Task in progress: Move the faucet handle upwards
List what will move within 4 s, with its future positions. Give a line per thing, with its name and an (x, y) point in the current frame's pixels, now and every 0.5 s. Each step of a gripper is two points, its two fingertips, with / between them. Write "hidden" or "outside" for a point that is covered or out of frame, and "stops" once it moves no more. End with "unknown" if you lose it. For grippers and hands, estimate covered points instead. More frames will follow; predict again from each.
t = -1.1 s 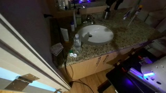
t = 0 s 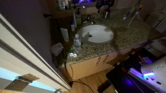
robot gripper: (99, 12)/(108, 11) (95, 14)/(104, 14) (91, 15)/(99, 17) (89, 16)/(95, 18) (88, 15)/(93, 19) (89, 14)/(92, 17) (90, 13)/(94, 15) (91, 12)/(96, 13) (92, 11)/(98, 11)

